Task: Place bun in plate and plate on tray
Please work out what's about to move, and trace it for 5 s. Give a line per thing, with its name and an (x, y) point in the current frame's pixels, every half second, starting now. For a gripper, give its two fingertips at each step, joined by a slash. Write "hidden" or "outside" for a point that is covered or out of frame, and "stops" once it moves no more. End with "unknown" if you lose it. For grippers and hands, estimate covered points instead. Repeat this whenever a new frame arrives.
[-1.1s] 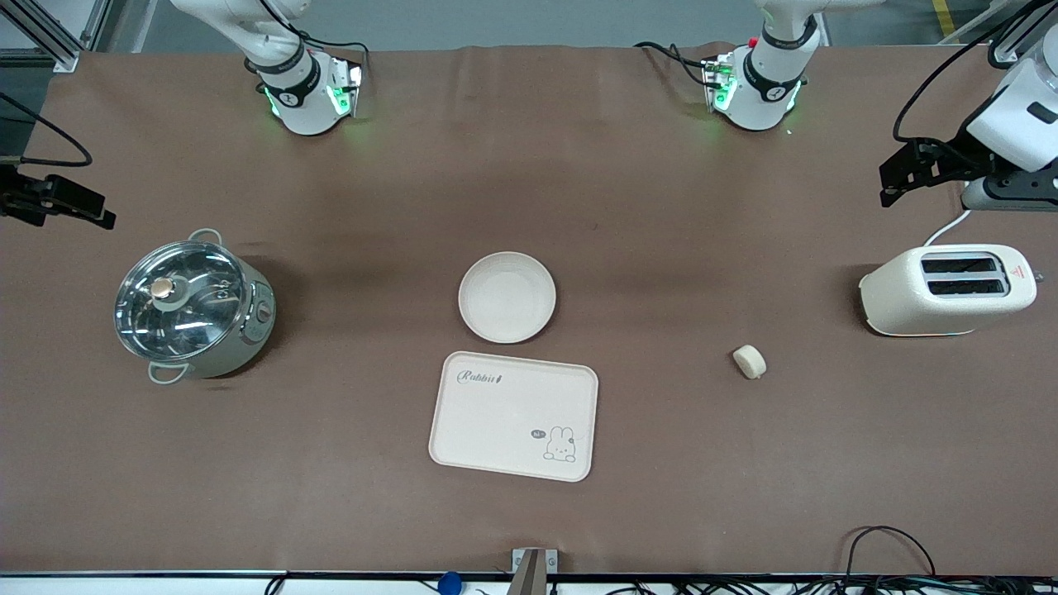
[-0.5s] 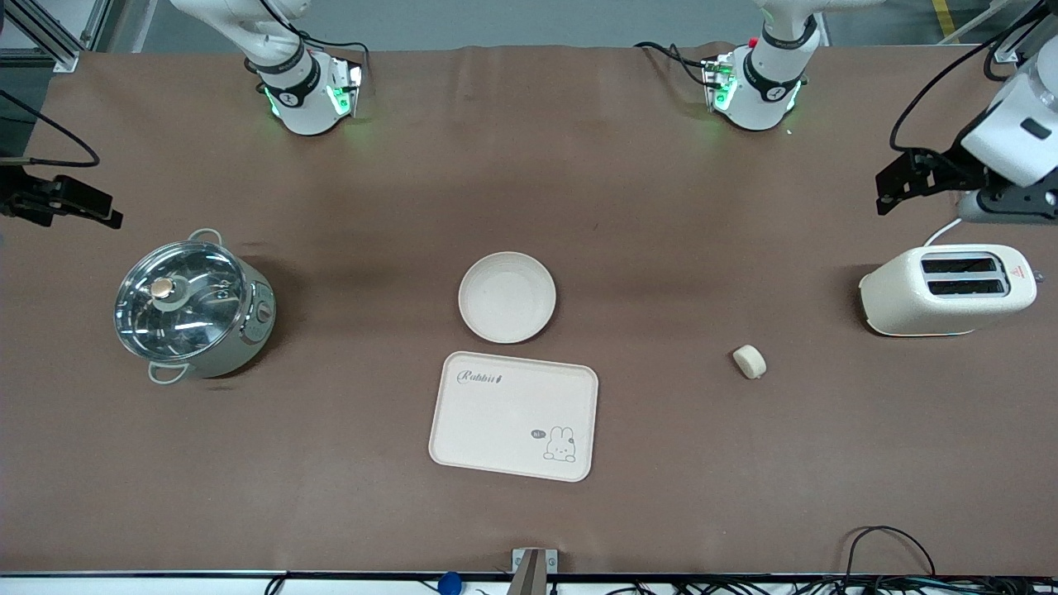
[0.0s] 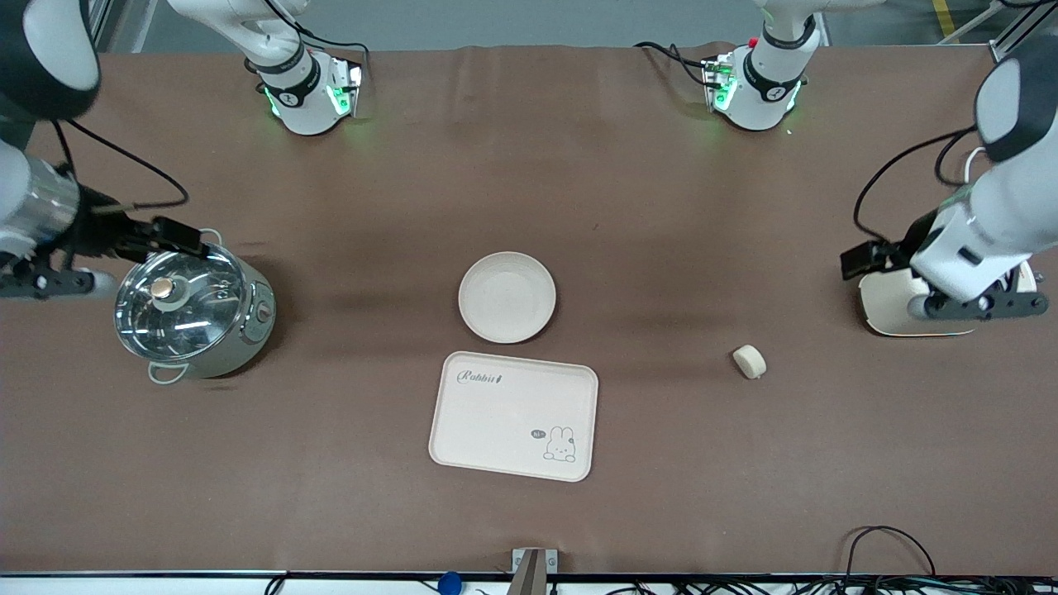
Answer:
small white bun: (749, 360) (749, 360) (749, 360) (749, 360) (747, 360) (717, 351) (660, 331) hidden hidden (511, 294) (511, 294)
robot's left gripper: (846, 275)/(908, 273) (792, 342)/(838, 325) (741, 368)/(776, 342) (733, 376)/(764, 351) (737, 373)/(757, 357) (719, 367)/(731, 356) (614, 325)/(627, 313) (531, 301)/(543, 288) (502, 305)/(521, 283) (534, 341)/(560, 306) (646, 362)/(687, 332)
robot's right gripper: (152, 259)/(207, 256) (265, 306)/(309, 303) (339, 322)/(382, 317) (390, 319)/(431, 313) (419, 308)/(458, 303) (432, 302)/(472, 299) (435, 300)/(474, 296) (436, 300)/(475, 296) (436, 301)/(475, 297) (444, 303)/(472, 301) (459, 303)/(462, 302)

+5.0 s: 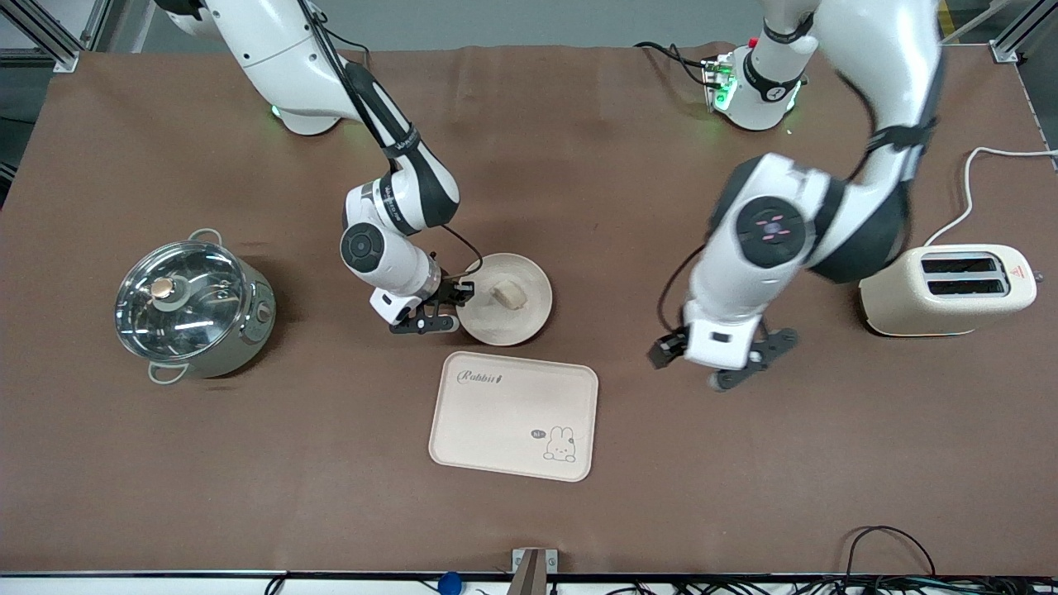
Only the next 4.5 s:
small white bun: (511, 294) (524, 310) (525, 347) (519, 371) (512, 395) (515, 403) stops
round cream plate: (504, 299) (517, 313) (517, 349) (510, 374) (504, 398) (505, 406) stops
robot's left gripper: (660, 360)/(703, 332) (789, 319)/(851, 304) (871, 241)/(948, 238) (889, 187)/(965, 187) (882, 191)/(955, 191) (879, 196)/(951, 197) stops
robot's right gripper: (459, 303)/(463, 302) (473, 311)/(475, 311) (472, 340)/(474, 340) (451, 373)/(452, 374) (459, 386)/(461, 386) (464, 389)/(466, 390) (458, 392)/(469, 396) (441, 388)/(473, 402) (382, 372)/(415, 388) (284, 303)/(326, 312)

